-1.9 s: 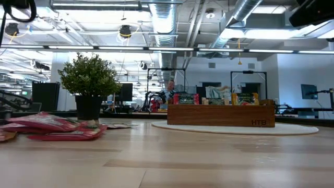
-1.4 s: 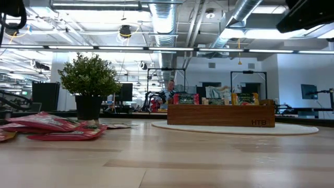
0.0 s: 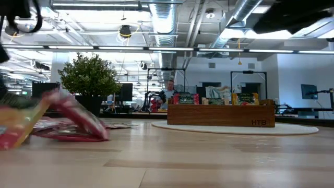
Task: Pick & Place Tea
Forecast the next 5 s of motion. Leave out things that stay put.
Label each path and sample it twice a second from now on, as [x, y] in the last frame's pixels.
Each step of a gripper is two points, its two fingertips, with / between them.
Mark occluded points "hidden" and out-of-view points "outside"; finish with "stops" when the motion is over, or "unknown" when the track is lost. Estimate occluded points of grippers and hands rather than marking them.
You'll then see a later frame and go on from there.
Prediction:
yellow mango tea packet: [15, 124] [42, 69] [37, 58] [90, 53] [196, 61] [248, 82] [251, 95] [251, 100] [250, 104] stops
red strawberry tea packet: [65, 127] [91, 130] stops
red strawberry tea packet: [76, 114] [158, 135] stops
robot's left gripper: [3, 90]/[3, 90] [35, 28]/[35, 28] [38, 24]/[38, 24] [43, 24]/[42, 23] [53, 33]/[48, 23] [87, 46]/[87, 40] stops
robot's right gripper: [262, 24]/[256, 31] [153, 32]/[154, 44] [44, 37]/[63, 59] [72, 47]/[72, 47] [226, 55]/[226, 55] [254, 78]/[254, 78] [248, 86]/[248, 86] [248, 87]/[247, 85] [248, 90]/[248, 90] [246, 88]/[246, 88] [250, 93]/[250, 93]

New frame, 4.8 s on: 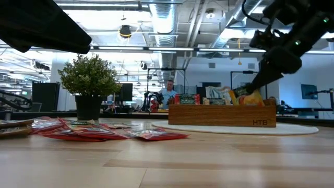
yellow mango tea packet: [249, 102] [249, 105] [249, 108] stops
red strawberry tea packet: [91, 130] [91, 130] [91, 130] [91, 130] [97, 130] [124, 110] [174, 59] [190, 69] [190, 84] [188, 96] [187, 105]
red strawberry tea packet: [158, 135] [158, 135] [158, 135] [158, 135] [158, 135] [163, 134] [172, 134] stops
robot's left gripper: [88, 47]/[88, 41] [88, 47]/[88, 40] [72, 43]/[67, 36] [10, 86]/[1, 84] [68, 124]/[74, 115] [88, 117]/[89, 116] [149, 39]/[149, 39] [180, 55]/[180, 55] [181, 77]/[181, 77] [179, 86]/[179, 86] [175, 82]/[177, 85]
robot's right gripper: [248, 91]/[248, 91] [249, 90]/[249, 88] [249, 65]/[246, 64] [268, 69]/[264, 69] [264, 61]/[262, 61] [264, 63]/[262, 63] [309, 57]/[307, 58] outside outside stops

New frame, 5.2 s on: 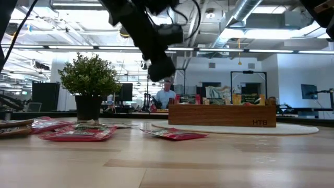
red strawberry tea packet: [174, 134] [174, 134] [174, 134] [178, 135] [181, 131] [182, 132] [184, 136] [185, 135] [186, 135] [196, 109] [195, 92]
robot's left gripper: [168, 68]/[171, 74] [148, 62]/[149, 65] [145, 88]/[150, 84] [155, 136]/[165, 131] [165, 133]/[171, 126] [174, 120]/[174, 119] [162, 119]/[162, 119] [153, 136]/[153, 136] [154, 137]/[154, 137] [143, 102]/[143, 102] [167, 68]/[177, 64]
robot's right gripper: outside [331, 31]/[328, 32] [247, 53]/[243, 58] [225, 117]/[219, 115] [197, 141]/[197, 141] [208, 144]/[207, 144] [204, 106]/[206, 110] [184, 127]/[193, 137] [188, 130]/[191, 136] [202, 115]/[202, 115] [205, 62]/[205, 62]

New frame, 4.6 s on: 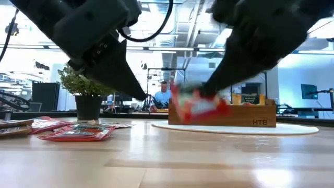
red strawberry tea packet: [198, 103] [194, 89] [189, 75] [187, 65] [194, 69] [201, 72] [190, 76] [188, 94] [187, 100] [185, 104] [185, 105]
robot's left gripper: [144, 97]/[145, 97] [173, 63]/[182, 57] [183, 59]/[189, 56] [179, 70]/[179, 70] [179, 71]/[179, 71] [159, 85]/[160, 86] [125, 94]/[125, 98] [126, 94]/[127, 97] stops
robot's right gripper: [203, 96]/[203, 96] [204, 61]/[204, 61] [200, 51]/[200, 51] [220, 57]/[217, 62] [197, 53]/[195, 56] [205, 51]/[205, 51] [194, 61]/[194, 61] [190, 81]/[190, 81] [187, 93]/[187, 93] [189, 95]/[190, 94] [192, 80]/[193, 74]

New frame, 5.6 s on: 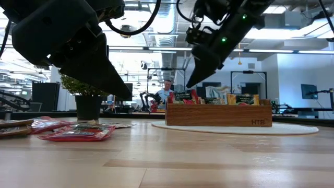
red strawberry tea packet: [78, 134] [78, 134] [78, 134] [78, 134] [78, 134] [100, 139] [129, 142] [139, 142] [141, 142] [145, 143] [146, 143]
red strawberry tea packet: [46, 125] [46, 125] [46, 125] [46, 125] [46, 125] [78, 129] [101, 130] stops
brown cinnamon tea packet: [9, 124] [9, 124] [9, 124] [9, 124] [9, 124] [44, 128] [72, 130] [76, 128] [95, 112] [129, 86] [214, 22]
brown cinnamon tea packet: [8, 132] [8, 132] [8, 132] [8, 132] [8, 132] [32, 138] [56, 140] [65, 141] [72, 141] [84, 139] [87, 139]
robot's left gripper: [128, 93]/[129, 96] [128, 93]/[129, 96] [127, 92]/[129, 95] [81, 90]/[82, 94] outside [11, 124]/outside [127, 46]/[125, 41] [31, 109]/[18, 110] [50, 136]/[44, 140] [60, 119]/[55, 123] [129, 58]/[133, 54]
robot's right gripper: [188, 87]/[188, 87] [190, 86]/[190, 86] [191, 77]/[191, 77] [241, 36]/[241, 36] [259, 10]/[259, 10] [256, 9]/[256, 9] [227, 30]/[226, 30] [109, 113]/[124, 131] [104, 114]/[113, 126] [137, 95]/[137, 95] [231, 26]/[231, 27]

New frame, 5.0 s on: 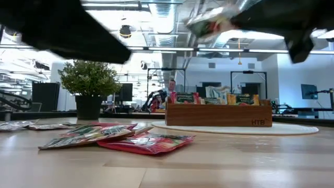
brown cinnamon tea packet: [214, 22] [222, 2] [222, 1] [211, 22] [201, 44] [190, 65] [240, 52] [256, 18] hidden hidden [218, 61]
robot's left gripper: [129, 58]/[133, 54] [208, 11]/outside outside [175, 67]/[175, 67] [172, 71]/[172, 71] [172, 70]/[173, 70] [173, 58]/[174, 59] outside outside outside [201, 50]/[201, 50]
robot's right gripper: [231, 26]/[231, 27] outside outside outside [202, 44]/[197, 48] [190, 58]/[190, 58] [250, 49]/[250, 49] outside outside outside [256, 9]/[253, 17]

